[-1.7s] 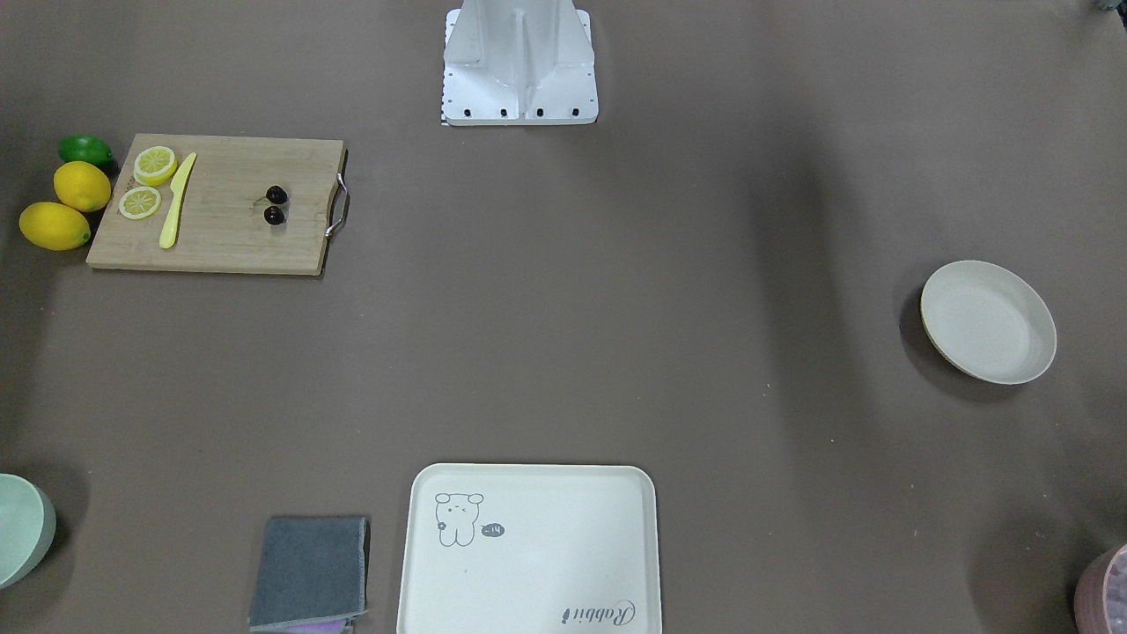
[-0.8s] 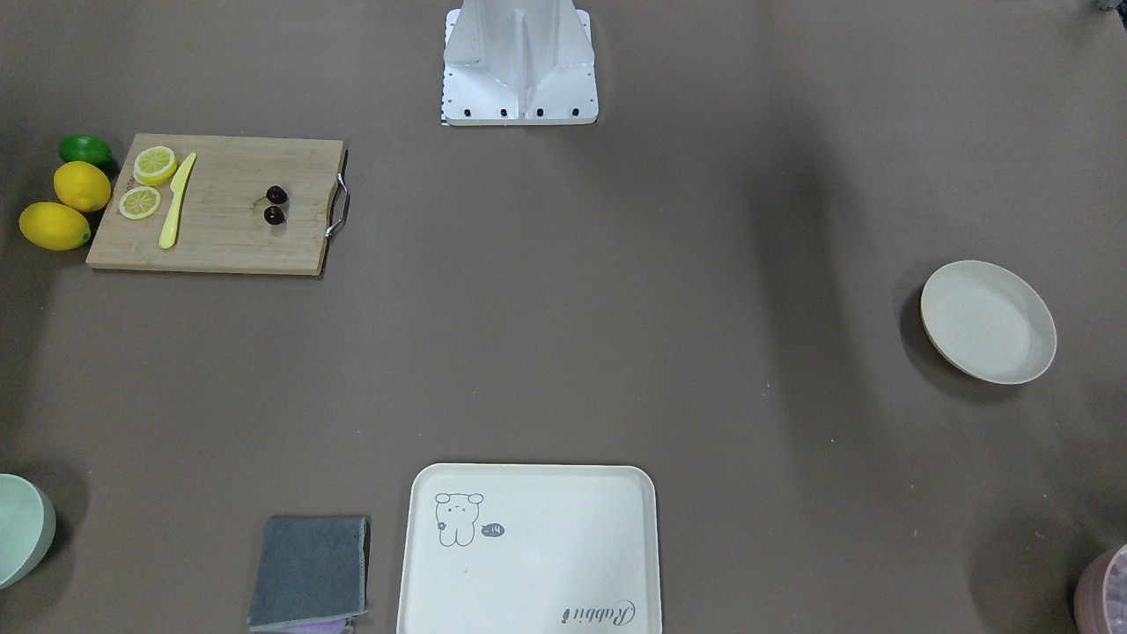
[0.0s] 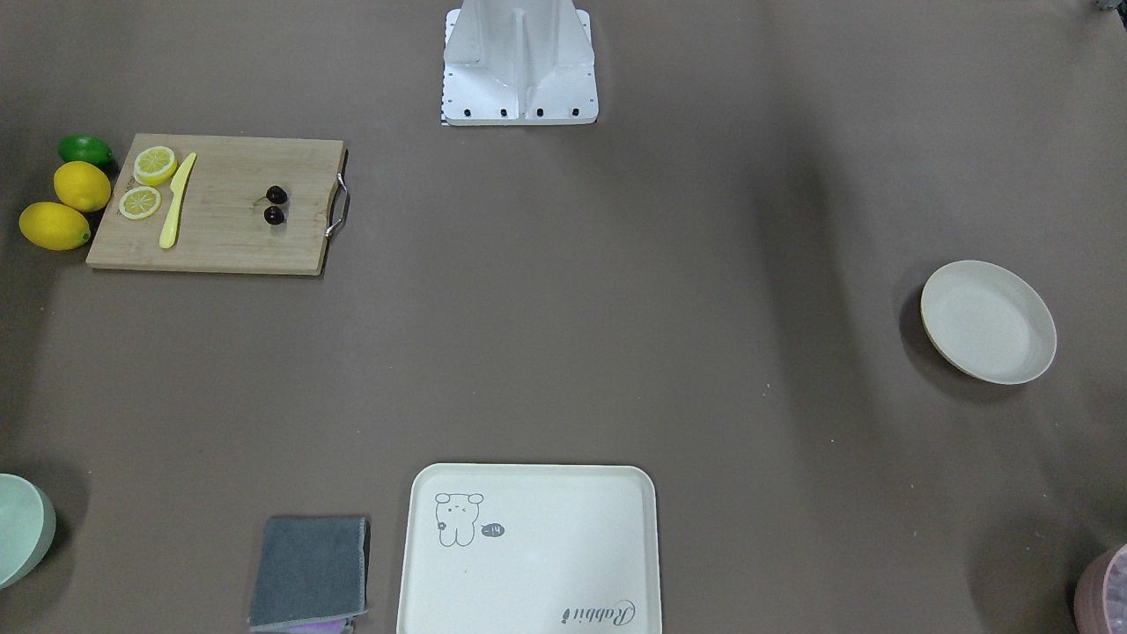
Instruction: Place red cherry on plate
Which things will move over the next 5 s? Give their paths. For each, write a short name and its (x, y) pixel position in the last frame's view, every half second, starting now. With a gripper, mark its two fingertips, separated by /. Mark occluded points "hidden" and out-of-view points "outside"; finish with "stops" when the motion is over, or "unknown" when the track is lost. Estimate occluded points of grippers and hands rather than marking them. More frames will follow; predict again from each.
round white plate: (988, 322) (988, 322) (988, 322) (988, 322) (987, 322) (985, 322) (983, 322) (951, 340) (910, 362) (869, 384) (658, 353)
robot's left gripper: outside outside outside outside outside/(1107, 293) (1079, 327)/(1023, 320) (1045, 323)/(1012, 319) (1062, 322)/(1056, 321) (1088, 350)/(1085, 350) (949, 373)/(947, 373) (720, 343)/(718, 344)

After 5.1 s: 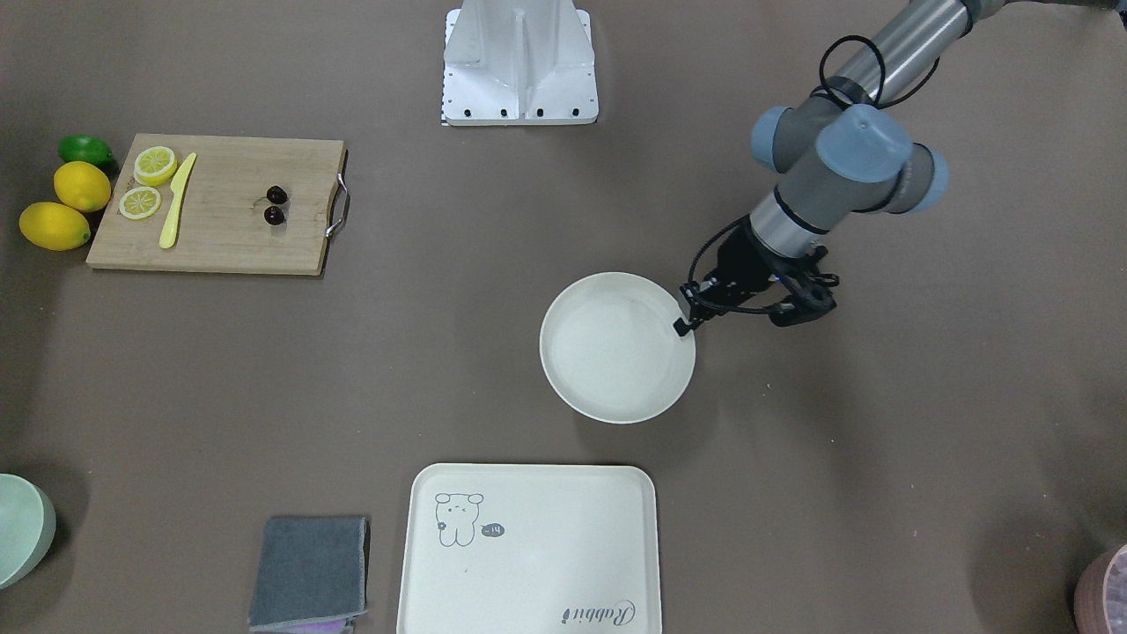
round white plate: (616, 347) (557, 311) (531, 296) stops
robot's left gripper: (686, 333)/(684, 334) (602, 293)/(599, 293) (603, 272)/(575, 273) (686, 292)/(635, 294) (791, 333)/(734, 335) (806, 333)/(747, 331) (810, 334)/(751, 333) (812, 335)/(754, 334) (815, 335)/(757, 334) (830, 338)/(770, 336) (917, 351)/(855, 348)
robot's right gripper: outside outside outside outside (166, 263)/(100, 267) (242, 238)/(182, 245) (287, 213)/(230, 225) (296, 211)/(241, 222) (282, 218)/(267, 221) (286, 209)/(272, 212) (409, 231)/(395, 235)

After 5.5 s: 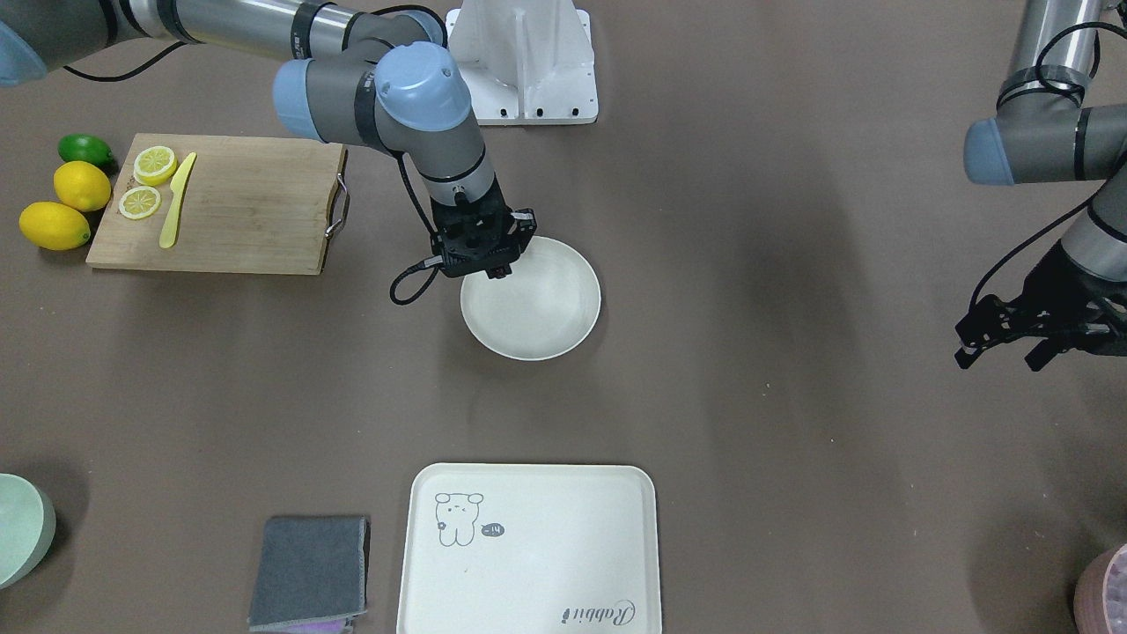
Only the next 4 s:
robot's left gripper: (1025, 366)/(959, 363) (1045, 368)/(978, 367) (1067, 364)/(1001, 364) (1125, 341)/(1061, 344) outside outside outside stops
robot's right gripper: (504, 272)/(489, 276) (529, 277)/(516, 280) (556, 278)/(510, 288) (444, 318)/(377, 328) (163, 331)/(79, 346) outside outside outside outside

